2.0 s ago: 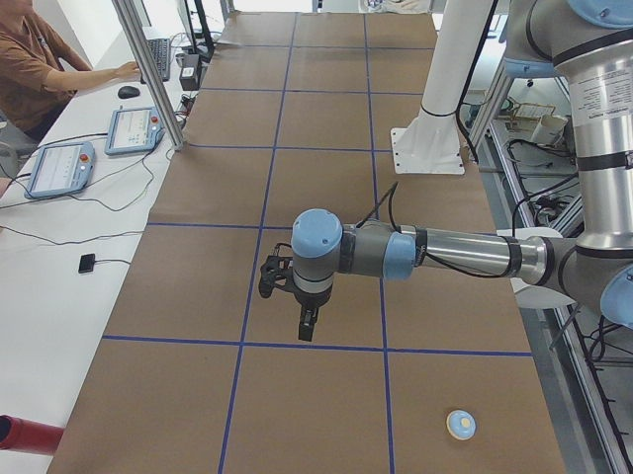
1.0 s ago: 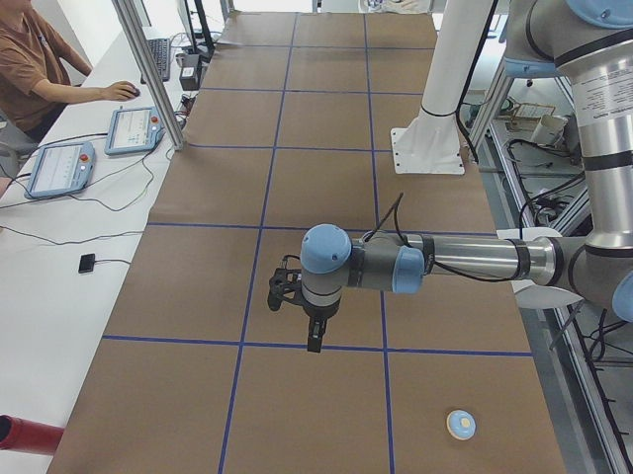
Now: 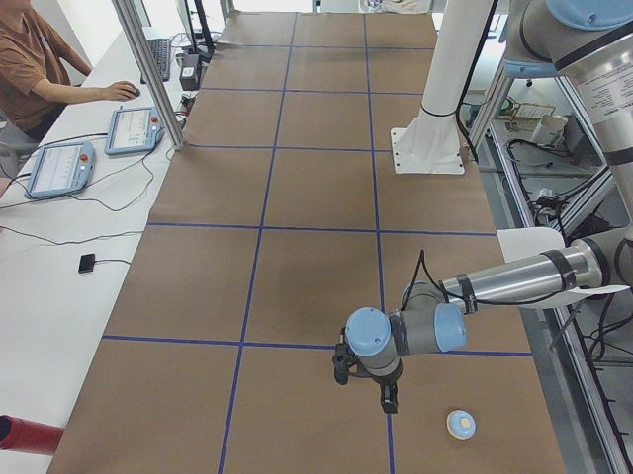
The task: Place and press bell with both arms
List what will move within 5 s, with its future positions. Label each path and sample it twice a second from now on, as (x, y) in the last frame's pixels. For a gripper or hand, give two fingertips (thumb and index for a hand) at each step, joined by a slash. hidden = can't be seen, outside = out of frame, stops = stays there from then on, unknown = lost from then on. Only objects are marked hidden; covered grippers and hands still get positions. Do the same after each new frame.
human hand on the left: (129, 86)/(139, 91) (129, 79)/(139, 83) (129, 72)/(139, 76) (130, 65)/(139, 68) (129, 72)/(139, 75) (129, 80)/(139, 84) (128, 85)/(139, 90) (126, 84)/(137, 89) outside outside outside
robot's left gripper: (396, 405)/(395, 367) (443, 428)/(441, 389) (465, 440)/(460, 400) (469, 439)/(459, 399) (467, 446)/(455, 406) (465, 446)/(453, 406) (466, 444)/(453, 405) (467, 445)/(454, 406) (468, 445)/(455, 406) (467, 445)/(456, 406) (465, 437)/(457, 411)

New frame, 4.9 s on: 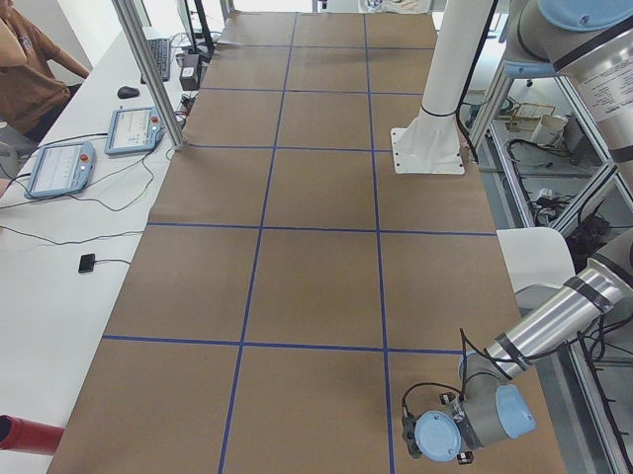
small blue bell: hidden hidden hidden (397, 313) (374, 264) (348, 210) (322, 156) (317, 145) stops
human hand on the left: outside outside outside outside outside outside (76, 98)/(79, 102) (71, 103)/(73, 108) (65, 110)/(65, 115) stops
robot's left gripper: (465, 437)/(457, 411) (457, 428)/(450, 403) (427, 381)/(422, 357) (385, 307)/(380, 285) (340, 243)/(336, 225) (324, 184)/(321, 169) (318, 153)/(315, 141) stops

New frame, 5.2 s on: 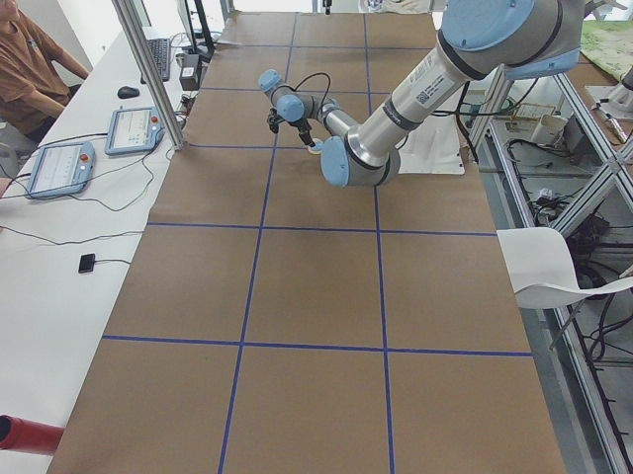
robot's left gripper: (311, 144)/(308, 128) (293, 147)/(290, 129) (276, 193)/(279, 171) (273, 241)/(280, 216) (280, 256)/(286, 230) (284, 258)/(290, 232) (285, 260)/(291, 234) (287, 260)/(292, 234) (289, 259)/(295, 233) (295, 265)/(302, 239) (302, 293)/(312, 264)
robot's right gripper: (326, 14)/(323, 7) (308, 22)/(307, 15) (300, 49)/(301, 42) (315, 98)/(315, 96) (317, 127)/(317, 127) (316, 139)/(316, 139) (314, 141)/(314, 141) (314, 141)/(314, 141) (308, 113)/(308, 113) (306, 64)/(306, 64) (311, 25)/(311, 23)

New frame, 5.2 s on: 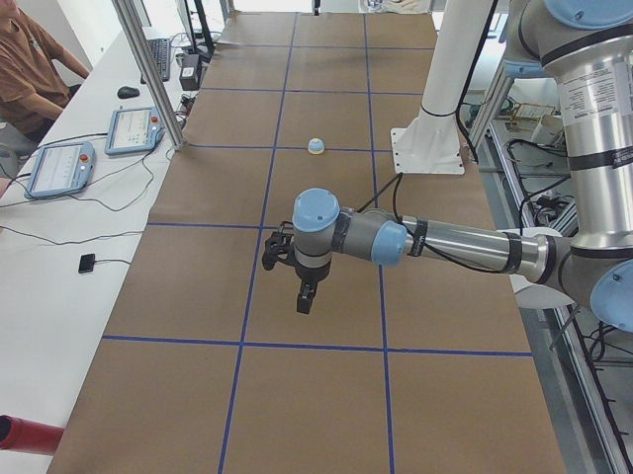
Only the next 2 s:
human hand on the left: (66, 109)/(65, 115) outside outside outside (76, 13)/(80, 23)
human hand on the right: outside outside outside (86, 49)/(91, 50) (79, 3)/(88, 3)
robot's left gripper: (305, 307)/(315, 277) (316, 331)/(322, 296) (314, 339)/(320, 305) stops
robot's right gripper: (315, 16)/(315, 12) (323, 10)/(322, 2) stops

